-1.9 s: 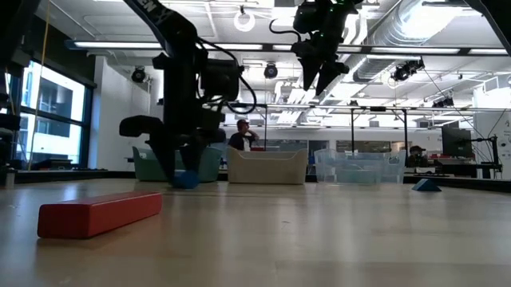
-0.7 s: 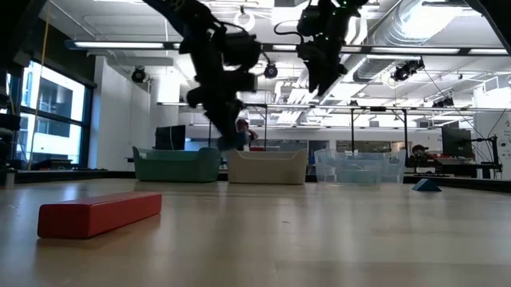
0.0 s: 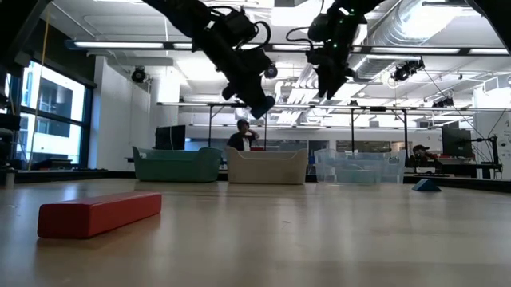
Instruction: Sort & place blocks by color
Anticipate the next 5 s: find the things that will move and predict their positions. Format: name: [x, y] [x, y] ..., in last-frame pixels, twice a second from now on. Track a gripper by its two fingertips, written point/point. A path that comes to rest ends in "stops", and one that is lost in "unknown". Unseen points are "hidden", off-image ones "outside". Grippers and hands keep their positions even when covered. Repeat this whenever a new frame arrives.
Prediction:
blue block: [263, 107] [248, 120] [250, 142] [252, 152] [252, 154] hidden hidden hidden hidden hidden hidden
robot's left gripper: [266, 108]/[266, 108] [253, 119]/[253, 119] [255, 146]/[255, 146] [254, 158]/[254, 158] [252, 158]/[256, 157] [253, 158]/[259, 156] [254, 133]/[259, 129] [249, 85]/[253, 81] [232, 52]/[235, 47] [213, 53]/[215, 48] [217, 48]/[219, 42]
robot's right gripper: [320, 98]/[327, 100] [314, 96]/[322, 98] [313, 96]/[321, 98] [313, 96]/[321, 98] [314, 96]/[322, 98] [319, 97]/[327, 100] [325, 78]/[334, 84] [336, 61]/[346, 69] [329, 41]/[338, 52] [337, 11]/[343, 29] [376, 11]/[375, 34]

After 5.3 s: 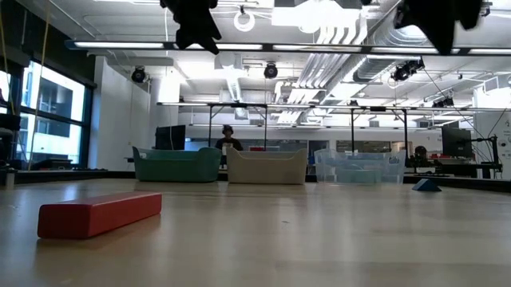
light teal block: hidden hidden hidden hidden hidden hidden hidden hidden [319, 166] [319, 155] [320, 136]
robot's left gripper: [218, 47]/[220, 40] [220, 43]/[222, 35] [223, 33]/[225, 24] [225, 28]/[226, 20] [224, 29]/[227, 20] [224, 29]/[227, 20] [225, 29]/[227, 20] [226, 31]/[227, 23] [226, 35]/[226, 28] [224, 39]/[225, 33] [223, 40]/[225, 33]
robot's right gripper: [465, 27]/[444, 52] outside outside outside outside outside outside [472, 183]/[464, 184] [337, 172]/[340, 173] [311, 151]/[313, 152] [322, 139]/[323, 139]

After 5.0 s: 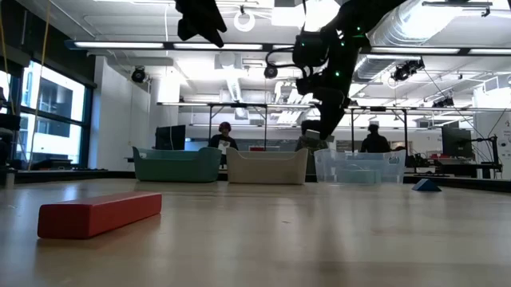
light teal block: [320, 136] [347, 144] [362, 150] [359, 161] [357, 168] [356, 172] [354, 176] stops
long red block: [100, 214] [100, 214] [100, 214] [100, 214] [100, 214] [100, 214] [100, 214] [100, 214] [100, 214] [113, 215] [133, 217]
robot's left gripper: [223, 40]/[225, 33] [222, 44]/[225, 38] [221, 44]/[224, 38] [220, 59]/[225, 54] [209, 83]/[219, 76] [201, 93]/[216, 88] [189, 84]/[208, 78] [151, 74]/[176, 68] [156, 113]/[189, 105] [124, 149]/[166, 142] [114, 217]/[165, 210]
robot's right gripper: [322, 139]/[323, 139] [348, 146]/[351, 145] [364, 153]/[368, 153] [367, 159]/[370, 159] [364, 159]/[369, 158] [362, 156]/[368, 155] [367, 154]/[373, 153] [371, 154]/[377, 153] [371, 154]/[377, 153] [370, 153]/[376, 152] [355, 121]/[362, 125]

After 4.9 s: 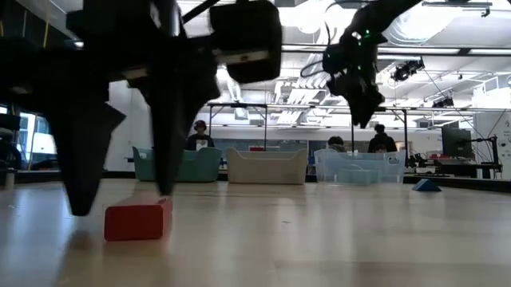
long red block: [138, 217] [113, 215] [113, 214] [143, 200] [191, 154] [225, 116] [232, 107] [211, 117] [195, 129] [190, 144] [188, 154]
robot's left gripper: [112, 206]/[161, 199] [98, 233]/[149, 229] [114, 234]/[115, 234] [145, 210]/[145, 210] [204, 148]/[204, 148] [235, 110]/[235, 110] [234, 105]/[234, 105] [215, 116]/[215, 116] [193, 126]/[193, 126] [192, 144]/[192, 144] [192, 153]/[192, 153]
robot's right gripper: [356, 127]/[363, 130] [360, 95]/[365, 102] [376, 55]/[378, 65] [390, 31]/[392, 44] [391, 30]/[393, 43] [382, 29]/[383, 42] [376, 35]/[378, 45] [377, 39]/[379, 49] [379, 40]/[383, 50] [377, 44]/[385, 52] [400, 62]/[413, 69]

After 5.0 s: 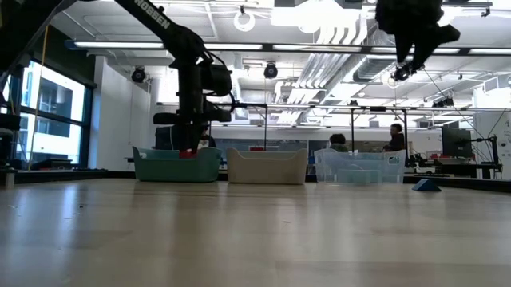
blue triangular block: [426, 186] [426, 186] [426, 186] [426, 186] [426, 186] [426, 186] [426, 186] [426, 186] [425, 182] [420, 172] [340, 123]
robot's left gripper: [192, 153]/[192, 153] [191, 153]/[192, 153] [189, 153]/[194, 153] [196, 149]/[201, 148] [206, 125]/[210, 124] [209, 120]/[213, 119] [210, 120]/[214, 119] [210, 120]/[214, 119] [210, 120]/[214, 119] [211, 116]/[215, 115] [209, 89]/[213, 86]
robot's right gripper: [400, 62]/[413, 69] [415, 101]/[430, 105] [425, 129]/[434, 133] [418, 138]/[421, 141] [425, 162]/[426, 161] [435, 179]/[435, 176] [412, 168]/[409, 166] [431, 186]/[426, 184] [433, 191]/[428, 189] [438, 182]/[437, 182] [342, 128]/[344, 132]

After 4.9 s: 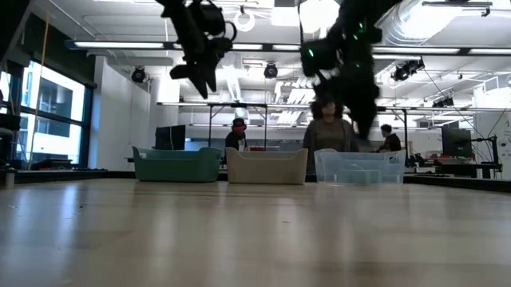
blue triangular block: [362, 138] [284, 78] [257, 73] [256, 102] [271, 150] [276, 158] hidden hidden hidden hidden hidden
robot's left gripper: [210, 95]/[214, 93] [204, 57]/[208, 54] [203, 29]/[205, 25] [203, 28]/[206, 24] [205, 25]/[208, 20] [206, 17]/[208, 11] outside [161, 8]/outside [132, 54]/[130, 47] [129, 77]/[127, 71] [129, 82]/[126, 76]
robot's right gripper: [368, 142]/[369, 145] [274, 77]/[277, 83] [246, 50]/[250, 55] [249, 104]/[254, 107] [266, 154]/[272, 156] [269, 160]/[279, 162] [260, 150]/[273, 157] [235, 92]/[248, 100] [232, 52]/[244, 61] [227, 46]/[239, 57] [231, 27]/[241, 38]

